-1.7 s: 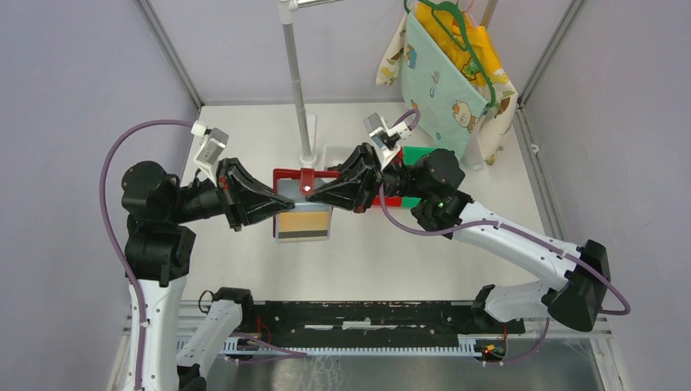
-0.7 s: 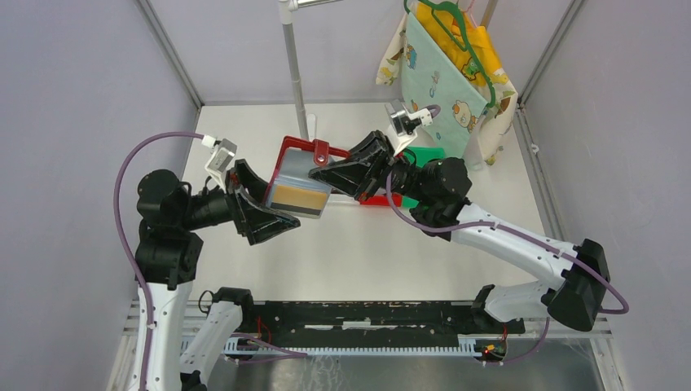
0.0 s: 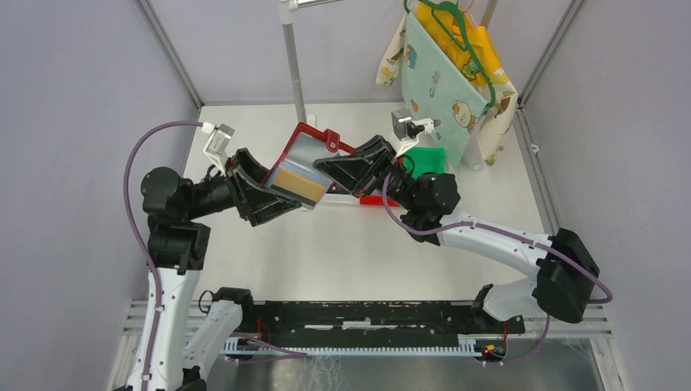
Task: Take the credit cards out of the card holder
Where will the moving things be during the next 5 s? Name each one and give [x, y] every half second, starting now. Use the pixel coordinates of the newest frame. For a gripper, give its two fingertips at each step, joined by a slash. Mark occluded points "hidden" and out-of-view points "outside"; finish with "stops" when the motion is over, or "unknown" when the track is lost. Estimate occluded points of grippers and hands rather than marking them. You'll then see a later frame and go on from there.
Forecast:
red card holder: [309, 167] [308, 168] [307, 169] [307, 169] [302, 176] [303, 184] [301, 186] stops
gold credit card: [297, 189] [296, 188] [296, 188] [295, 187] [295, 188] [292, 192] [291, 193] [289, 193] [288, 193] stops
robot's left gripper: [299, 183]/[301, 197] [298, 187]/[299, 194] [296, 179]/[298, 187] [297, 182]/[297, 184] [293, 183]/[295, 186] [292, 189]/[294, 193] [290, 188]/[292, 191] [288, 186]/[291, 190] [287, 190]/[290, 194] [288, 192]/[296, 207] [285, 187]/[293, 200]
robot's right gripper: [315, 159]/[315, 159] [324, 155]/[324, 155] [324, 157]/[324, 157] [314, 161]/[314, 161] [321, 169]/[326, 149] [306, 183]/[317, 151] [291, 208]/[304, 171] [295, 183]/[313, 159] [301, 182]/[303, 179] [301, 182]/[301, 182] [310, 174]/[310, 174]

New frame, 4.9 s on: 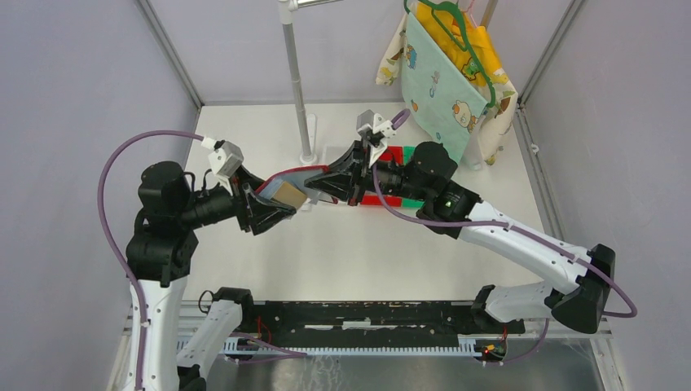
red card holder: [297, 190] [297, 187] [297, 185] [302, 186] [306, 189] [308, 187] [309, 185] stops
gold credit card: [286, 199] [287, 195] [287, 191] [292, 193] [298, 195] [298, 193] [299, 190] stops
robot's left gripper: [286, 190]/[295, 206] [288, 191]/[292, 199] [287, 189]/[290, 195] [289, 180]/[294, 193] [292, 186]/[296, 199] [294, 189]/[296, 195] [296, 188]/[297, 191] [292, 180]/[294, 182] [295, 186]/[298, 188] [297, 184]/[299, 186] [297, 181]/[299, 182]
robot's right gripper: [306, 178]/[306, 178] [313, 173]/[313, 173] [316, 176]/[316, 176] [321, 185]/[321, 185] [326, 181]/[326, 181] [329, 185]/[329, 185] [342, 179]/[339, 165] [346, 157]/[347, 142] [321, 194]/[319, 187] [315, 201]/[313, 195] [309, 197]/[308, 195]

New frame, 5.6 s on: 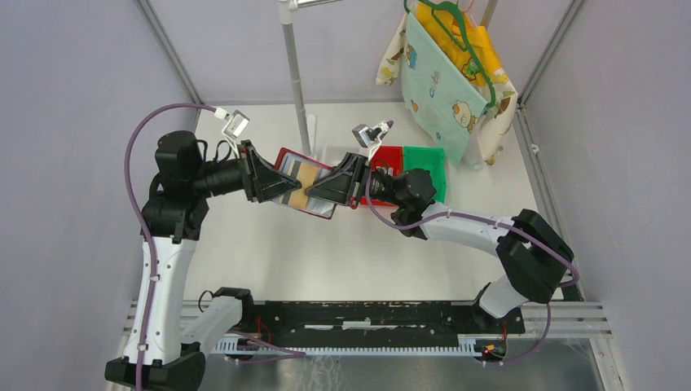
gold credit card: [301, 186] [302, 190] [303, 187] [303, 187] [309, 189] [310, 188] [329, 179] [363, 168] [407, 160] [417, 165] [427, 170]
robot's left gripper: [297, 179]/[301, 183] [300, 181]/[301, 183] [300, 178]/[301, 179] [299, 176]/[302, 180] [300, 177]/[301, 179] [299, 176]/[301, 177] [297, 173]/[299, 174] [291, 167]/[294, 169] [290, 168]/[293, 170] [289, 171]/[292, 174] [290, 174]/[293, 176]
robot's right gripper: [306, 190]/[305, 189] [309, 187]/[308, 187] [312, 191]/[311, 190] [310, 189]/[310, 189] [317, 190]/[317, 190] [317, 190]/[317, 189] [314, 186]/[314, 186] [368, 164]/[368, 164] [417, 171]/[417, 171] [427, 182]/[427, 182] [427, 172]/[427, 172]

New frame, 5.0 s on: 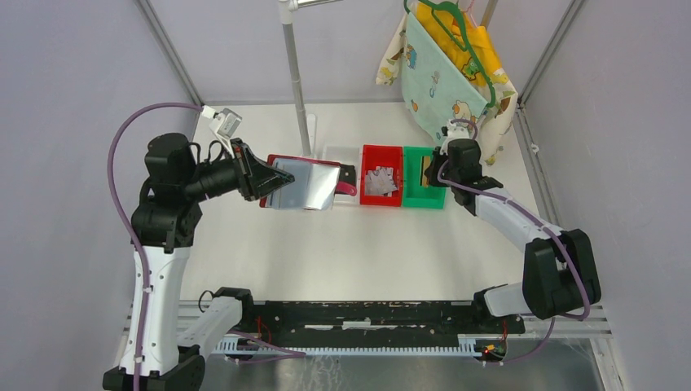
red card holder: [302, 183] [303, 183] [305, 186] [306, 194] [309, 199] [306, 204] [315, 206] [320, 204] [321, 197] [317, 196] [307, 184]
gold credit card: [428, 171] [421, 181] [419, 185] [419, 185] hidden hidden hidden hidden hidden hidden [419, 185]
dark grey credit card: hidden hidden hidden hidden hidden hidden hidden [302, 197] [301, 189] [295, 187] [286, 180]
robot's left gripper: [290, 174]/[293, 176] [292, 174]/[295, 176] [292, 175]/[295, 177] [295, 183]/[298, 186] [296, 187]/[298, 190] [295, 189]/[297, 192] [295, 186]/[299, 193] [294, 188]/[299, 199] [296, 193]/[299, 199] [298, 195]/[299, 198] [284, 183]/[287, 187]
robot's right gripper: [428, 172]/[428, 172] [426, 171]/[438, 172] [381, 155]/[407, 145] [337, 182]/[340, 162] [316, 200]/[315, 177] [306, 195]/[306, 192] [319, 198]/[319, 197] [325, 194]/[325, 193] [324, 190]/[324, 189] [325, 199]/[317, 186] [319, 165]/[327, 143]

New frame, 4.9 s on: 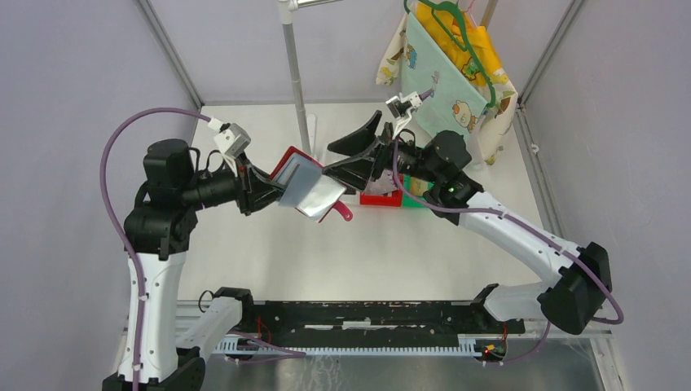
red card holder: [309, 185] [299, 180] [316, 191] [320, 193] [319, 194] [318, 194] [321, 199] stops
dark grey credit card: [286, 180] [291, 180] [306, 188] [306, 189] [305, 191] [305, 192] [308, 197] stops
robot's left gripper: [287, 185]/[289, 189] [277, 178]/[280, 182] [296, 189]/[297, 193] [297, 191]/[297, 194] [298, 192]/[298, 195] [296, 189]/[298, 197] [299, 189]/[299, 191] [299, 187]/[299, 191] [298, 186]/[299, 191] [300, 197]/[301, 207] [301, 200]/[302, 201]
robot's right gripper: [323, 169]/[328, 147] [291, 176]/[313, 149] [328, 190]/[335, 163] [332, 199]/[328, 184] [320, 194]/[316, 175] [308, 185]/[308, 183] [314, 192]/[313, 188] [317, 196]/[316, 192] [317, 199]/[316, 195] [316, 200]/[315, 197] [316, 206]/[311, 193]

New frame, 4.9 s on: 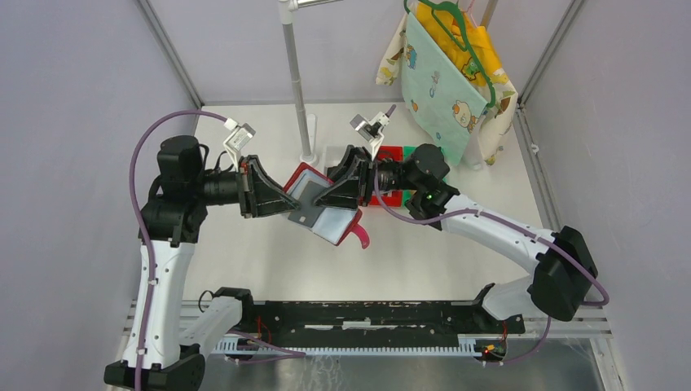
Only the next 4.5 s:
red card holder: [322, 204] [322, 190] [321, 179] [319, 177] [316, 181] [313, 185] [314, 187] stops
dark grey credit card: [309, 203] [310, 191] [309, 180] [307, 177] [303, 180] [300, 184] [303, 187] [308, 190] stops
robot's left gripper: [301, 203]/[301, 204] [301, 193]/[301, 194] [298, 177]/[298, 178] [299, 177]/[299, 178] [299, 183]/[300, 184] [295, 179]/[301, 186] [299, 187]/[302, 193] stops
robot's right gripper: [313, 203]/[311, 196] [333, 210]/[329, 195] [342, 204]/[341, 191] [332, 188]/[332, 185] [326, 189]/[326, 186] [321, 192]/[321, 192] [325, 191]/[325, 191] stops

